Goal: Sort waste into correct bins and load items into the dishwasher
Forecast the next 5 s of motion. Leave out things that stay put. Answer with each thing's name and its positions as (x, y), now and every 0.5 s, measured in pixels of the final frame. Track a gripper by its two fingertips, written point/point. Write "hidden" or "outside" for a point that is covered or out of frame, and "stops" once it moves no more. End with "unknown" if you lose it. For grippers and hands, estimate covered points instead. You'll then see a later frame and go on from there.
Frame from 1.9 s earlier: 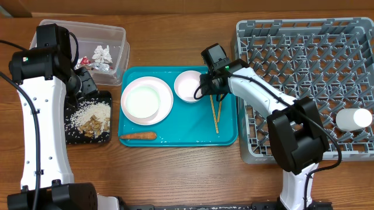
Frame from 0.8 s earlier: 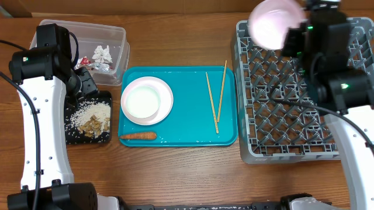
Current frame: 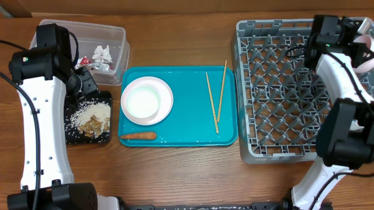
small pink bowl: (363, 54) (354, 56) (360, 51) (358, 54) (349, 56) (340, 57) (333, 58) (328, 59) stops
robot's left gripper: (75, 102)/(93, 93) (75, 101)/(93, 92) (75, 101)/(93, 92) (75, 100)/(93, 91) (75, 100)/(93, 91) (75, 100)/(93, 91) (74, 101)/(94, 91) (73, 103)/(95, 92) (75, 106)/(97, 95) (77, 108)/(99, 98) (77, 108)/(98, 98)
robot's right gripper: outside (359, 61)/(359, 61) (370, 55)/(370, 55) (364, 59)/(364, 59) (356, 61)/(359, 61) (322, 61)/(334, 60) (297, 54)/(321, 58) (203, 77)/(223, 73) (210, 86)/(226, 85) (216, 92)/(229, 91) (218, 95)/(231, 95)

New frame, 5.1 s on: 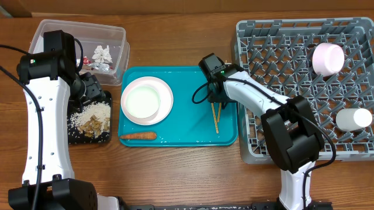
wooden chopstick: (222, 91) (222, 91) (226, 89) (252, 77) (255, 96) hidden hidden hidden hidden hidden hidden
robot's right gripper: (219, 96)/(231, 96) (220, 98)/(226, 98) (227, 96)/(228, 96) (254, 82)/(254, 82) (256, 102)/(257, 102) (249, 105)/(259, 104) (239, 75)/(253, 73) (212, 99)/(226, 95) (209, 109)/(222, 105) (211, 111)/(221, 108) (217, 112)/(218, 112)

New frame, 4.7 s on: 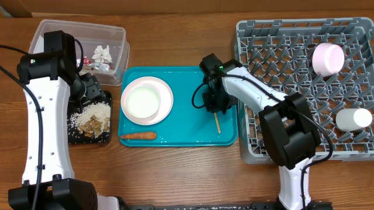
wooden chopstick: (213, 103) (216, 107) (231, 73) (242, 81) (251, 99) (254, 104) stops
small white bowl: (143, 101) (143, 101) (143, 101) (143, 101) (143, 101) (143, 101) (143, 101) (145, 102) (154, 104) (191, 73) (218, 51)
pale pink plate: (147, 100) (147, 100) (147, 100) (147, 100) (147, 100) (147, 100) (147, 100) (147, 100) (147, 100) (153, 101) (157, 101)
robot's left gripper: (77, 109)/(99, 98) (77, 109)/(99, 98) (78, 109)/(100, 98) (78, 109)/(100, 98) (78, 109)/(100, 98) (93, 102)/(114, 92) (83, 108)/(103, 97) (80, 109)/(100, 97) stops
robot's right gripper: (214, 111)/(219, 110) (219, 115)/(219, 115) (233, 81)/(233, 81) (257, 96)/(257, 96) (252, 100)/(259, 100) (229, 72)/(241, 70) (161, 90)/(176, 81) (156, 106)/(167, 100) (169, 102)/(172, 101) (191, 82)/(191, 82) (277, 45)/(277, 45)

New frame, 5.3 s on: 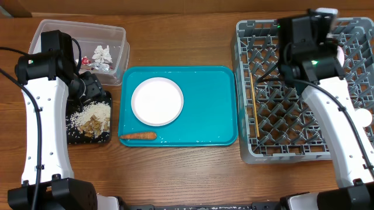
small white bowl: hidden (354, 57) (346, 72) (340, 86) (333, 85) (320, 86) (307, 87) (304, 87) (303, 87) (302, 87) hidden
pale pink plate: (157, 101) (157, 101) (157, 101) (157, 101) (157, 101) (157, 101) (157, 101) (159, 102) (161, 103) (163, 103) (208, 68)
robot's right gripper: (337, 46)/(337, 46) (363, 63)/(363, 63) (356, 79)/(357, 79) (352, 91)/(352, 91) (344, 88)/(344, 88) (329, 84)/(332, 84) (303, 92)/(316, 93) (248, 58)/(271, 60) (178, 93)/(195, 89) (184, 104)/(188, 103) (218, 87)/(218, 87)

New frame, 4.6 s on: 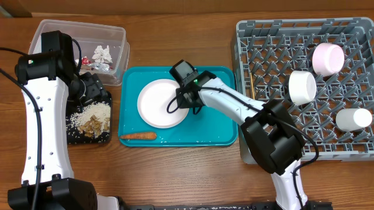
pale pink plate: (163, 103) (220, 60) (276, 16) (276, 38) (265, 55) (250, 60) stops
robot's left gripper: (78, 109)/(102, 96) (78, 109)/(102, 97) (78, 109)/(102, 97) (78, 109)/(102, 97) (78, 109)/(102, 96) (78, 109)/(102, 97) (82, 112)/(111, 96) (125, 128)/(149, 111) (137, 139)/(156, 118) (138, 144)/(155, 122) (136, 141)/(153, 119)
robot's right gripper: (190, 101)/(190, 101) (222, 76)/(222, 76) (301, 32)/(301, 32) (301, 49)/(301, 49) (286, 57)/(286, 57) (247, 72)/(258, 72) (242, 63)/(269, 63) (286, 72)/(317, 82) (286, 74)/(317, 85) stops

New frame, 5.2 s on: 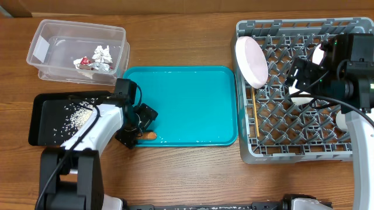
orange carrot: (138, 136) (141, 132) (142, 129) (143, 128) (143, 123) (133, 112) (81, 102) (57, 117) (62, 126) (64, 131) hidden
robot's left gripper: (137, 142)/(153, 121) (139, 139)/(151, 123) (141, 133)/(148, 124) (142, 132)/(147, 126) (143, 130)/(145, 127) (138, 108)/(141, 106) (72, 104)/(74, 101) (54, 119)/(55, 116) (63, 130)/(65, 127) (63, 140)/(73, 125) (51, 90)/(66, 73)
robot's right gripper: (286, 74)/(317, 85) (286, 74)/(317, 85) (286, 74)/(317, 85) (286, 74)/(317, 85) (286, 76)/(317, 87) (286, 78)/(317, 88) (286, 78)/(317, 89) (286, 78)/(317, 89) (286, 79)/(317, 89) (286, 79)/(317, 89) (269, 54)/(298, 59)

